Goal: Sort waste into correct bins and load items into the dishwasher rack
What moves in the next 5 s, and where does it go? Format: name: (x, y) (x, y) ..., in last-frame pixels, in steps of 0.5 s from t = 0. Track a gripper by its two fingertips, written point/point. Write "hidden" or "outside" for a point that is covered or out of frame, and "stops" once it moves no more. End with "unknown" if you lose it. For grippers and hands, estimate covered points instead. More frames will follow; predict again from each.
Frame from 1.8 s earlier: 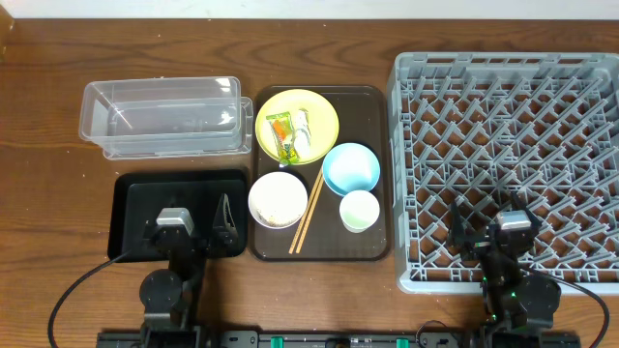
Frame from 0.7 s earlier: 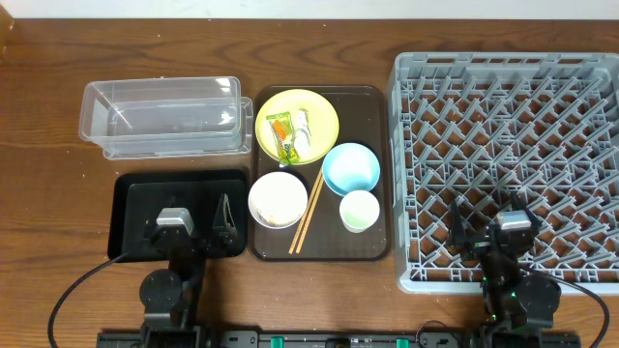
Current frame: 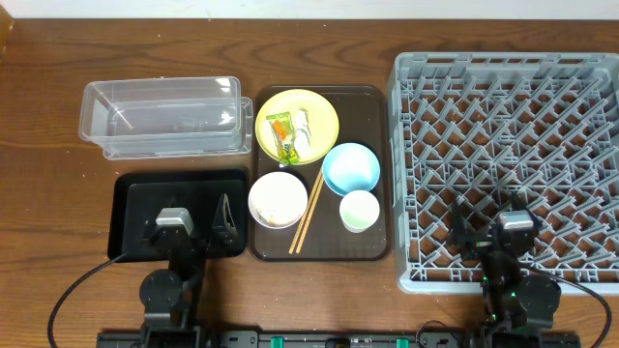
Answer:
crumpled white tissue: (302, 131) (302, 131) (302, 131) (302, 131) hidden hidden hidden hidden hidden hidden (210, 119)
robot's left gripper: (182, 198)/(231, 200) (190, 208)/(236, 206) (188, 199)/(235, 192) (204, 157)/(249, 149) (244, 98)/(290, 98) (299, 122)/(331, 127) (306, 132)/(324, 134) (312, 133)/(312, 133) (218, 86)/(220, 84) (234, 107)/(255, 98) (283, 142)/(306, 139)
robot's right gripper: (455, 199)/(510, 194) (467, 198)/(522, 200) (472, 179)/(527, 183) (466, 173)/(519, 176) stops

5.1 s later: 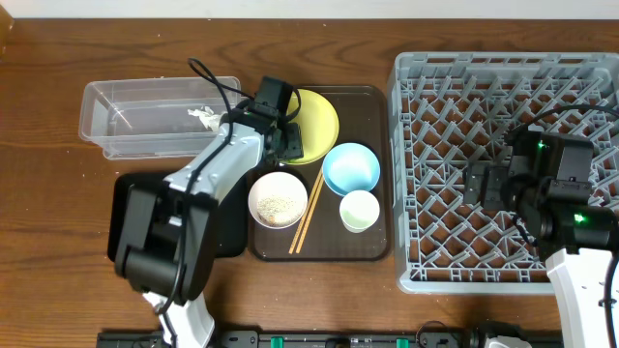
pale pink bowl: (278, 200) (278, 200) (278, 200) (278, 200) (278, 200) (278, 200) (279, 199) (271, 194) (239, 187) (221, 189) (210, 188)
white rice: (277, 208) (277, 208) (277, 208) (277, 208) (277, 208) (277, 208) (279, 207) (271, 202) (238, 195) (216, 204) (207, 217)
robot's left gripper: (284, 149)/(306, 146) (293, 145)/(294, 145) (214, 98)/(215, 97) (194, 106)/(210, 90) (263, 145)/(286, 140) (304, 184)/(325, 184) (316, 201)/(323, 201) (311, 195)/(312, 195) (272, 176)/(273, 176) (237, 177)/(237, 177) (203, 172)/(202, 172)

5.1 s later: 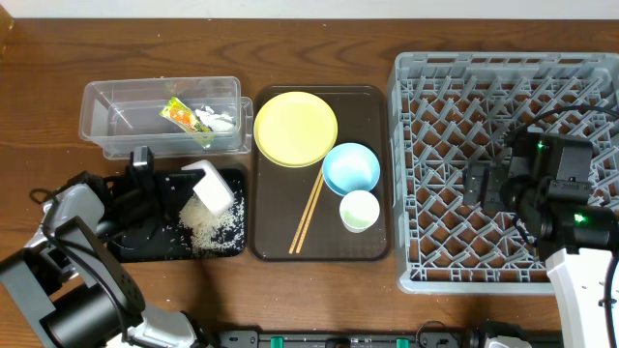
pale pink bowl: (209, 188) (212, 189) (214, 191) (206, 182) (222, 176) (262, 188) (283, 199) stops
pale green cup: (359, 211) (359, 211) (359, 211) (359, 211) (359, 211) (359, 211) (359, 211) (359, 211) (360, 212) (352, 191) (350, 141)
robot's left gripper: (201, 171)/(200, 171) (199, 170)/(198, 169) (198, 168)/(197, 168) (194, 163)/(194, 163) (211, 162)/(211, 161) (298, 185)/(299, 185) (312, 198)/(320, 200) (324, 167)/(344, 174) (351, 206)/(367, 214) (348, 202)/(348, 202) (331, 127)/(332, 127)
robot's right gripper: (464, 175)/(517, 178) (464, 175)/(517, 178) (464, 175)/(517, 178) (464, 175)/(517, 179) (464, 175)/(517, 179) (464, 175)/(517, 179) (464, 175)/(517, 179) (464, 175)/(517, 179) (464, 175)/(517, 179) (465, 174)/(517, 177) (419, 174)/(457, 157)

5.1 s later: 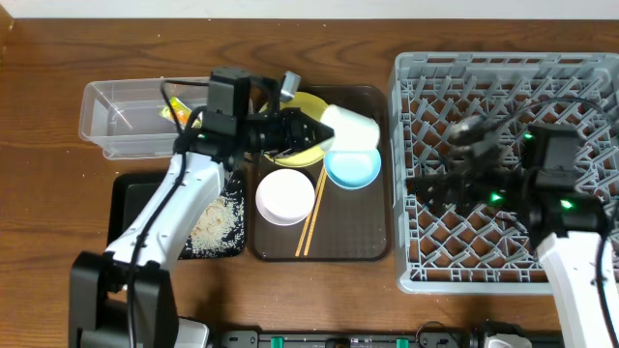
pale green cup: (349, 130) (364, 148) (365, 148) (397, 145) (429, 141) (456, 150) (475, 176) (488, 199) (483, 205) stops
robot's left gripper: (338, 135)/(339, 134) (351, 154)/(352, 153) (352, 155)/(352, 155) (349, 155)/(353, 150) (302, 155)/(320, 151) (251, 147)/(273, 144) (246, 151)/(268, 148) (245, 152)/(269, 148) (250, 152)/(274, 149) (250, 173)/(278, 169) (235, 178)/(265, 174)
robot's right gripper: (404, 183)/(434, 159) (363, 184)/(376, 141) (360, 171)/(369, 137) (361, 166)/(368, 141) (395, 157)/(413, 145) (482, 174)/(510, 178) (489, 203)/(516, 212) (475, 193)/(516, 207) (455, 143)/(492, 149) (366, 129)/(400, 105) (345, 149)/(370, 123)

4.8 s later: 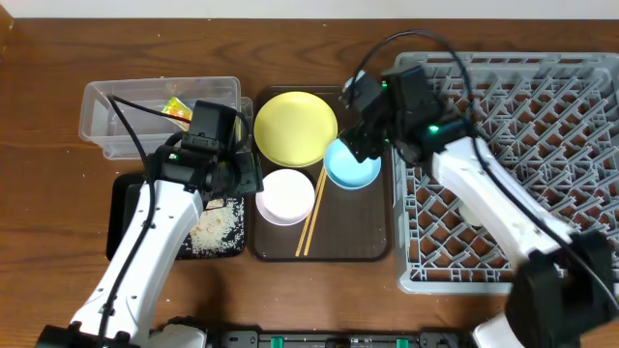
light blue bowl: (352, 162) (352, 162) (350, 170) (350, 173) (376, 107) hidden hidden hidden hidden hidden (421, 108)
robot's left gripper: (236, 178)/(266, 174) (234, 178)/(265, 174) (234, 178)/(265, 173) (234, 178)/(265, 173) (234, 177)/(265, 173) (234, 177)/(265, 173) (234, 177)/(265, 172) (234, 177)/(265, 172) (234, 177)/(265, 172) (233, 179)/(265, 174) (170, 191)/(201, 171)
robot's right gripper: (342, 138)/(371, 111) (351, 156)/(367, 138) (360, 154)/(363, 150) (366, 156)/(366, 156) (398, 83)/(398, 83) (499, 42)/(499, 42) (471, 66)/(471, 66) (463, 86)/(464, 86) (428, 104)/(461, 94) (399, 111)/(428, 102) (330, 146)/(357, 132)

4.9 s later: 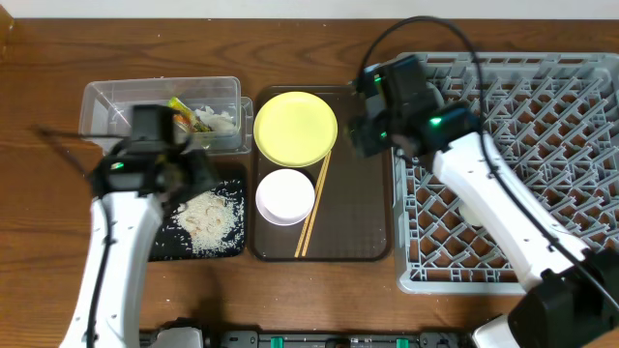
pale pink bowl: (285, 197) (287, 197) (292, 190) (329, 125) (451, 96) (543, 77) (514, 82) (503, 78) (505, 77) (509, 79) (511, 80)
wooden chopstick: (317, 204) (318, 204) (321, 204) (332, 205) stops
robot's left gripper: (186, 186)/(216, 171) (157, 199)/(188, 176) stops
robot's right gripper: (344, 135)/(372, 123) (303, 187)/(321, 176) (313, 185)/(313, 185) (363, 106)/(363, 106) (539, 52)/(539, 52) (559, 69)/(559, 69) (524, 76)/(524, 76) (512, 70)/(512, 70) (531, 68)/(531, 68) (530, 72)/(530, 72) (516, 81)/(517, 80)

